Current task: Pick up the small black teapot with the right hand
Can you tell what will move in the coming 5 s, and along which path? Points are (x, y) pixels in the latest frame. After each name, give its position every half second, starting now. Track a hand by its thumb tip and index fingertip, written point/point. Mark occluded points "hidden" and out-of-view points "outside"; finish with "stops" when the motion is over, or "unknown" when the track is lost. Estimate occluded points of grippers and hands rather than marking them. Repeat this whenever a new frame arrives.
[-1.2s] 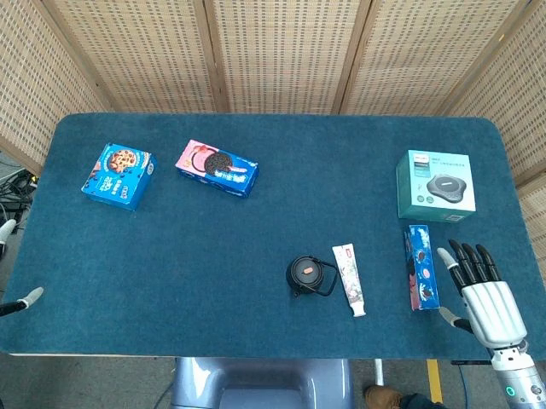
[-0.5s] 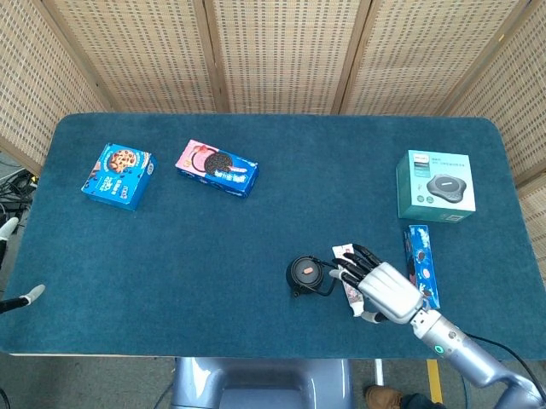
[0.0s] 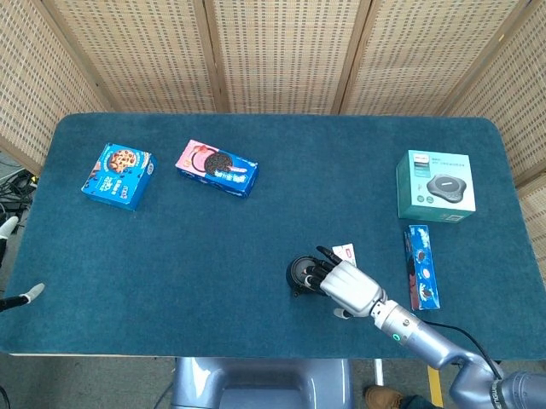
small black teapot: (309, 275) (309, 275) (309, 275) (309, 275) (309, 277) (313, 282) (317, 286) (311, 283) (314, 282) (323, 277) (324, 275)
left robot hand: (44, 285)/(17, 217) (44, 285)/(16, 216) (44, 285)/(17, 217) (43, 284)/(16, 217) (41, 283)/(13, 216) (39, 283)/(9, 216) (38, 283)/(7, 215) stops
right robot hand: (334, 311)/(307, 284) (336, 306)/(315, 284) (341, 308)/(321, 288) (344, 308)/(323, 289) (340, 308)/(322, 289) (319, 307)/(320, 286) (296, 305)/(319, 282) (296, 300)/(317, 280) (303, 285)/(317, 279) (306, 281)/(318, 277) (306, 278)/(319, 275)

